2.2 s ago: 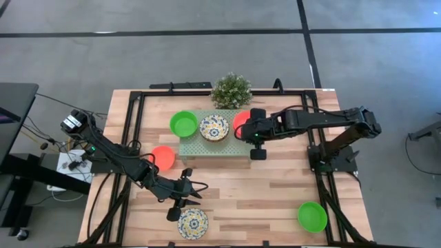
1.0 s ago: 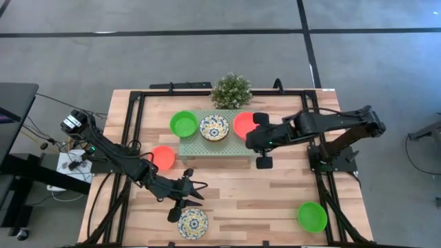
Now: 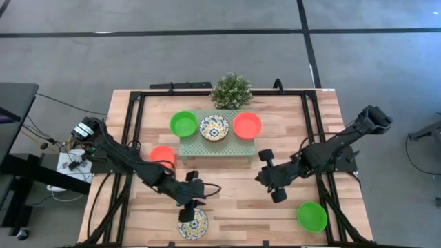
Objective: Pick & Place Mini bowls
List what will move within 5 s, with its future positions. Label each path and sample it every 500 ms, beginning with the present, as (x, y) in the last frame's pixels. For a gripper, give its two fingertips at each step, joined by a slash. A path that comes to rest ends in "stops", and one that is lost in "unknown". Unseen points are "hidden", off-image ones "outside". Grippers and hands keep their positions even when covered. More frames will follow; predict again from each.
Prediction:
patterned ceramic bowl: (193, 224) (193, 224) (193, 223) (206, 202) (214, 164) (214, 123) (214, 126) stops
robot's left gripper: (205, 200)/(204, 205) (197, 204)/(197, 209) (194, 208)/(194, 212) (205, 200)/(205, 201) (208, 127)/(208, 128) (206, 113)/(207, 114) (205, 118)/(205, 118) (205, 116)/(207, 117) (207, 115)/(209, 116) (206, 111)/(207, 113) (189, 144)/(189, 148)
robot's right gripper: (256, 180)/(256, 180) (259, 180)/(259, 180) (259, 169)/(259, 169) stops

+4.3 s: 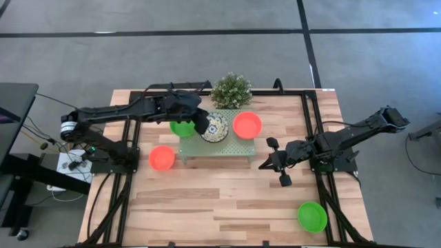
red-orange plastic bowl: (162, 158) (162, 158) (162, 158) (162, 158) (162, 158) (169, 169) (191, 192) (209, 198) (214, 199) (216, 198) (222, 197)
robot's left gripper: (207, 113)/(208, 115) (199, 123)/(201, 127) (175, 164)/(175, 167) (163, 166)/(166, 172) (164, 166)/(166, 171) (171, 174)/(172, 174) (188, 206)/(188, 206) (203, 212)/(203, 212) (206, 208)/(205, 208) (210, 204)/(208, 206) (216, 199)/(213, 205)
robot's right gripper: (259, 169)/(259, 169) (259, 169)/(259, 169) (259, 169)/(259, 169) (258, 168)/(258, 168) (247, 169)/(246, 164) (243, 173)/(241, 164) (238, 181)/(235, 173) (229, 195)/(224, 187) (226, 209)/(220, 203) (224, 210)/(223, 209) (227, 216)/(227, 216)

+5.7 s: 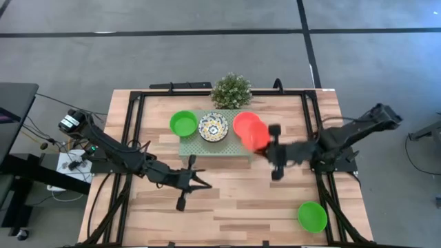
red-orange plastic bowl: (256, 136) (252, 132) (249, 127) stops
robot's left gripper: (212, 187)/(212, 187) (218, 162)/(218, 162) (217, 158)/(217, 158) (217, 157)/(217, 158) (216, 158)/(216, 159) (215, 166)/(215, 166) (214, 169)/(214, 170) (215, 169)/(214, 169) (217, 157)/(217, 157) (218, 161)/(218, 164) (219, 160)/(218, 165)
robot's right gripper: (253, 153)/(253, 153) (251, 139)/(251, 138) (247, 134)/(247, 134) (247, 137)/(247, 135) (246, 135)/(245, 131) (258, 155)/(257, 150) (283, 181)/(282, 176) (306, 201)/(305, 196) (310, 205)/(309, 201) stops

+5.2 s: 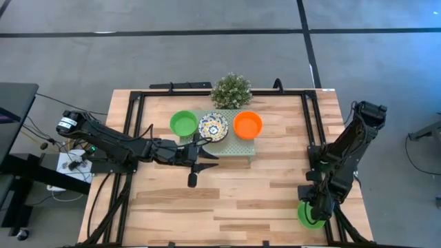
green plastic bowl: (311, 214) (287, 211) (262, 194) (259, 188) (256, 186) (252, 185) (249, 185) (243, 185) (236, 186) (218, 179) (193, 143)
robot's left gripper: (219, 159)/(218, 165) (219, 167)/(218, 171) (218, 185)/(217, 189) (242, 189)/(239, 196) (247, 191)/(244, 197) (246, 191)/(243, 197) (244, 191)/(243, 193) (238, 197)/(238, 197) (235, 199)/(235, 199) (217, 197)/(217, 198) (196, 157)/(196, 157)
robot's right gripper: (309, 202)/(309, 199) (291, 199)/(291, 199) (269, 186)/(269, 186) (266, 180)/(266, 180) (265, 179)/(265, 179) (259, 180)/(259, 180) (259, 174)/(259, 174) (250, 177)/(250, 176) (246, 177)/(248, 174) (252, 185)/(253, 181) (253, 185)/(254, 181)

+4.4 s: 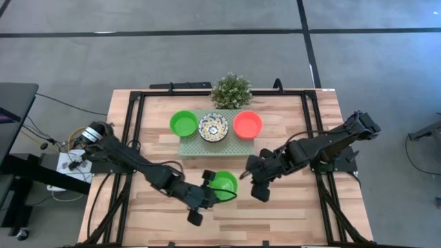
green plastic bowl: (223, 187) (196, 149) (183, 124) (178, 116) (181, 120) (184, 123) stops
robot's left gripper: (220, 201)/(220, 201) (200, 165)/(200, 165) (187, 136)/(187, 137) (184, 127)/(184, 127) (190, 131)/(190, 132) (190, 131)/(191, 133) (192, 134)/(193, 137) (178, 135)/(178, 135) (183, 143)/(183, 144) (171, 135)/(171, 136) (179, 134)/(179, 135)
robot's right gripper: (251, 182)/(252, 178) (253, 186)/(253, 181) (253, 184)/(253, 180) (253, 184)/(253, 180) (253, 184)/(253, 180) (253, 184)/(253, 180) (250, 186)/(250, 181) (252, 168)/(250, 163) (272, 152)/(271, 147) (289, 151)/(287, 147) (290, 151)/(288, 147)

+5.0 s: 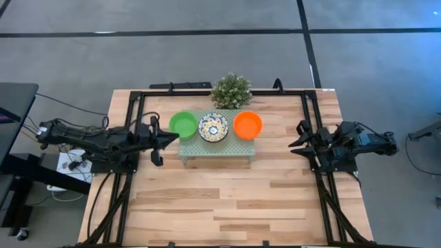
robot's left gripper: (179, 134)/(179, 135) (166, 131)/(166, 131) (169, 141)/(169, 142) (169, 142)/(169, 142) (171, 143)/(171, 143) stops
robot's right gripper: (290, 151)/(288, 147) (291, 150)/(289, 146) (291, 150)/(289, 146) (288, 150)/(286, 146) (283, 153)/(281, 149) (280, 155)/(278, 151) stops

